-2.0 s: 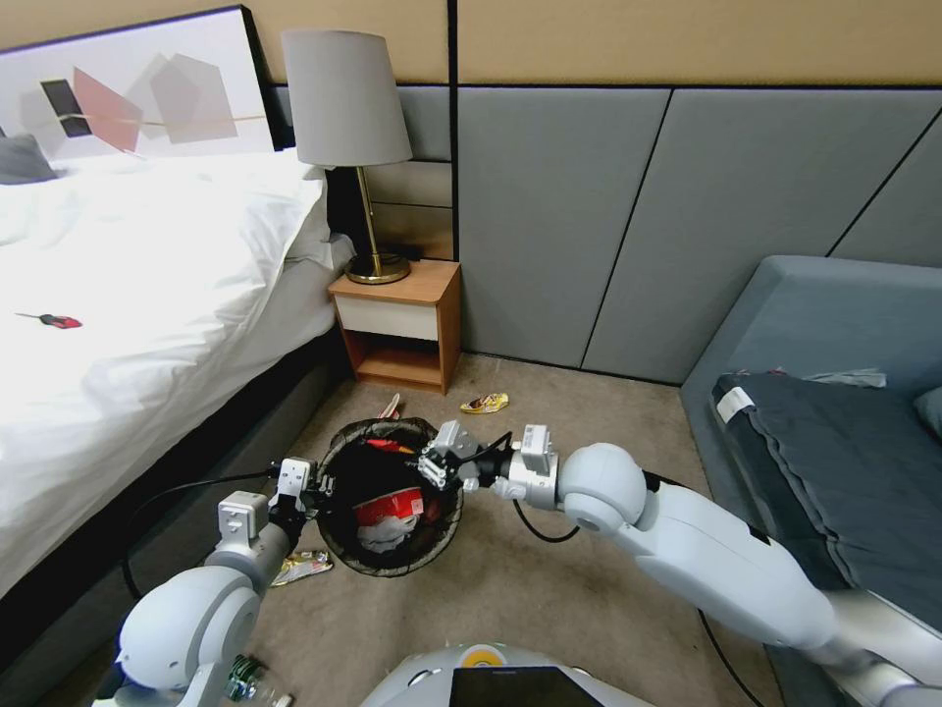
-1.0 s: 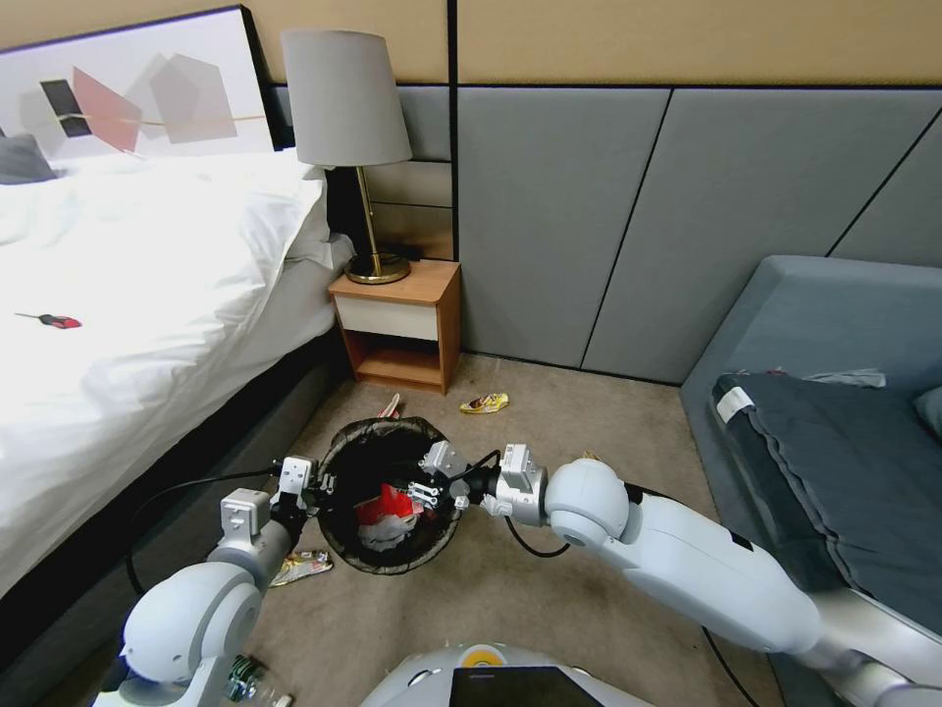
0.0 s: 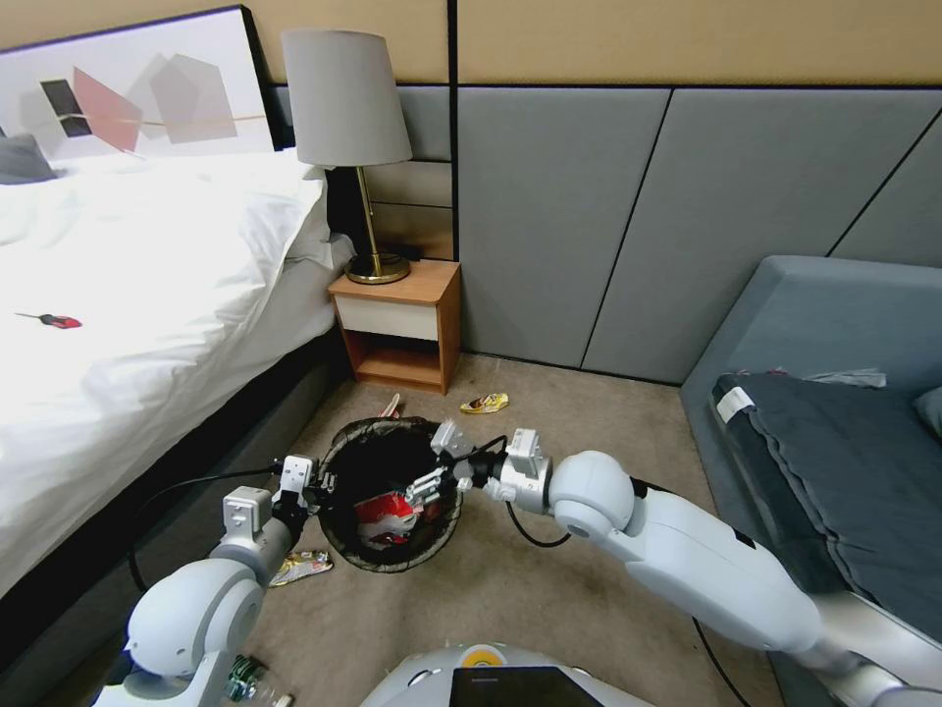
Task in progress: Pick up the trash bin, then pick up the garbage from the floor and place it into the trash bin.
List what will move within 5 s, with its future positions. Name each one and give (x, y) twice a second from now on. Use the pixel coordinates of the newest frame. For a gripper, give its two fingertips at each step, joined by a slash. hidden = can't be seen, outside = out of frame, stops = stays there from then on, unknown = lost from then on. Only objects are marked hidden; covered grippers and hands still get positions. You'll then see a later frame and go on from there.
crumpled brown paper bag: hidden (608, 483) (608, 483) (608, 483) (608, 483) (608, 483) (594, 479) (577, 474) (543, 463) (514, 457) (509, 460)
yellow snack wrapper: (484, 404) (484, 404) (484, 404) (484, 404) (484, 404) (484, 404) (472, 404) (456, 404) (419, 408) (388, 413) (382, 416)
robot's right gripper: (413, 429)/(381, 481) (471, 390)/(430, 423) (542, 386)/(495, 406) (593, 405)/(543, 417) (650, 452)/(593, 455) (651, 476)/(592, 477) stops

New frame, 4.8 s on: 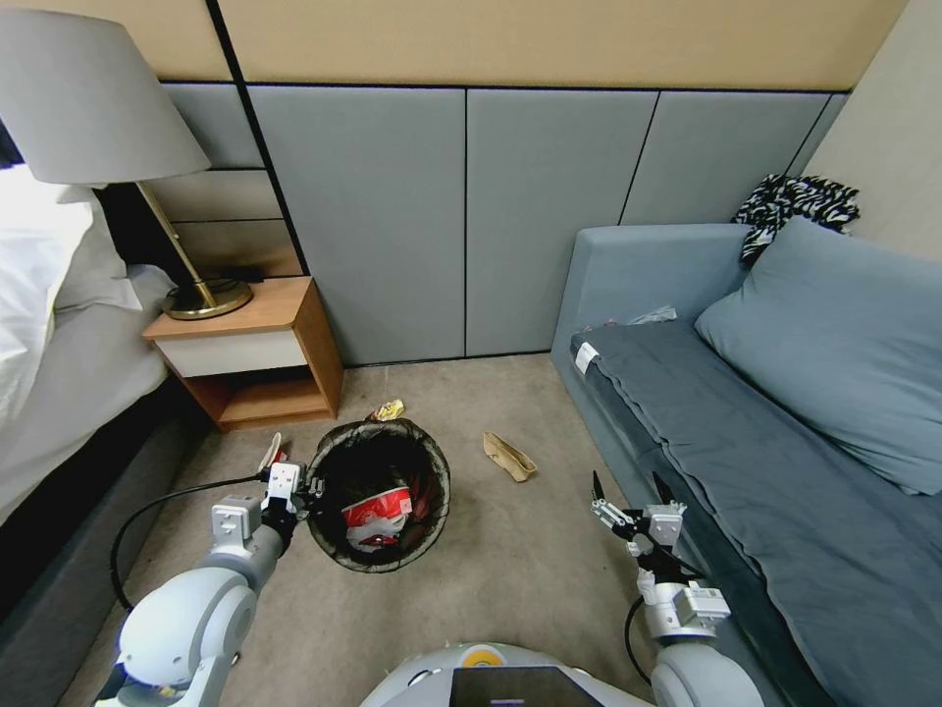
crumpled brown paper bag: (509, 457) (510, 465) (510, 472) (512, 480) (515, 499) stops
robot's right gripper: (650, 475)/(593, 474) (652, 475)/(594, 474) (651, 476)/(593, 475) (650, 476)/(592, 475) (647, 477)/(590, 476) (633, 458)/(583, 462) (592, 448)/(554, 460) (579, 458)/(549, 473) (562, 478)/(532, 494) (550, 484)/(521, 501) (537, 490)/(508, 507)

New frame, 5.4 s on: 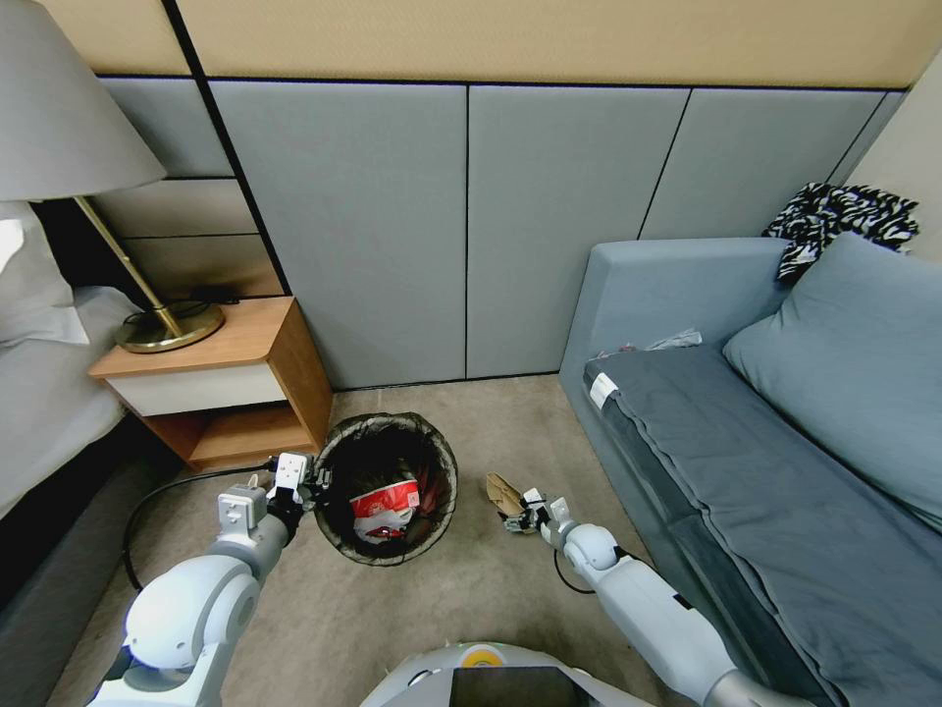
crumpled brown paper bag: (514, 502) (513, 503) (512, 503) (511, 494) (512, 448) (503, 406) (454, 383) (416, 408) (388, 443) (392, 474) (390, 506)
robot's right gripper: (526, 498)/(498, 515) (527, 502)/(504, 516) (518, 504)/(511, 508) (517, 505)/(517, 506) (533, 461)/(532, 461) (516, 400)/(515, 400) (462, 384)/(462, 384) (411, 414)/(411, 414) (402, 448)/(402, 448) (413, 453)/(398, 467) (428, 443)/(392, 479)

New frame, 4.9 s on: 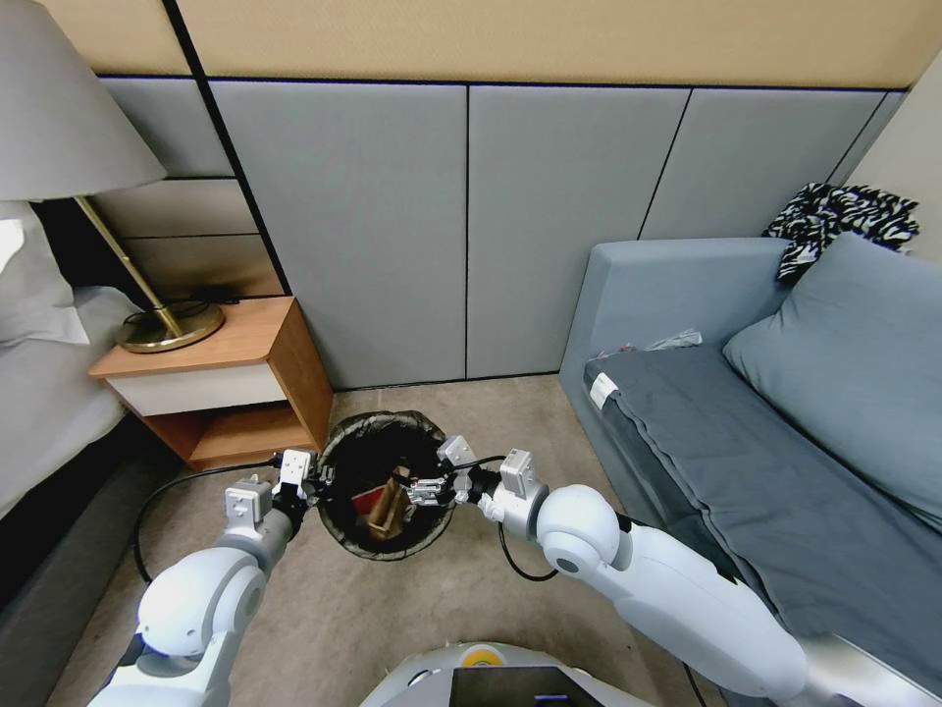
robot's right gripper: (425, 445)/(393, 477) (437, 428)/(396, 464) (506, 378)/(458, 402) (586, 393)/(534, 407) (611, 442)/(557, 451) (611, 445)/(557, 453) stops

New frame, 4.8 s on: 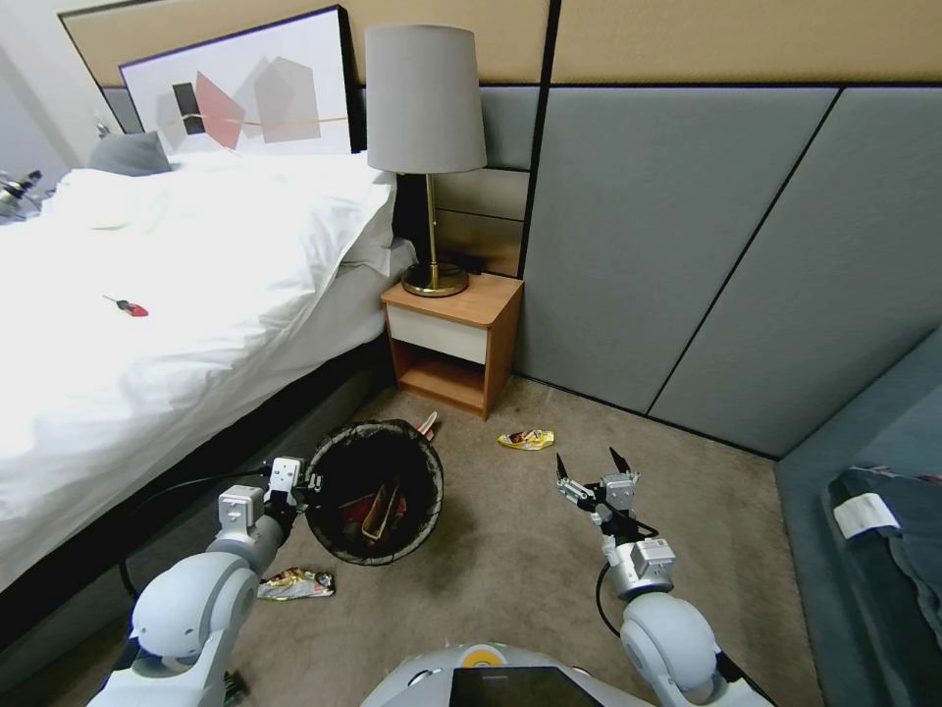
yellow snack wrapper: (527, 439) (527, 442) (528, 451) (530, 458) (532, 471) (533, 483) (535, 495) stops
robot's right gripper: (608, 451)/(557, 457) (608, 452)/(556, 458) (607, 453)/(555, 459) (605, 454)/(554, 460) (603, 455)/(552, 461) (602, 455)/(551, 461) (601, 456)/(550, 462) (599, 446)/(554, 452) (579, 448)/(545, 461) (575, 475)/(547, 489) (561, 487)/(536, 505)

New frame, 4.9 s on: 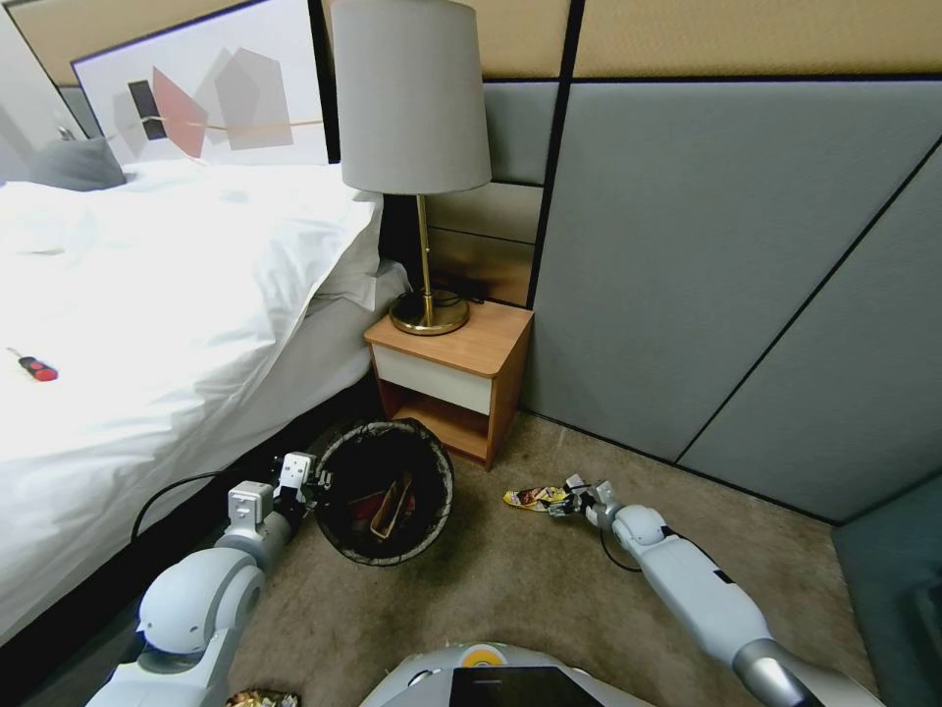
yellow snack wrapper: (537, 499) (535, 498) (532, 496) (530, 492) (530, 485) (536, 475) (552, 438) (528, 401) (472, 389) (416, 406) (389, 429)
robot's right gripper: (564, 486)/(538, 503) (548, 485)/(525, 505) (544, 488)/(522, 509) (539, 490)/(520, 508) (533, 491)/(525, 499) (537, 490)/(537, 490) (557, 448)/(556, 449) (522, 415)/(522, 415) (454, 414)/(454, 414) (402, 443)/(402, 443) (389, 459)/(388, 459)

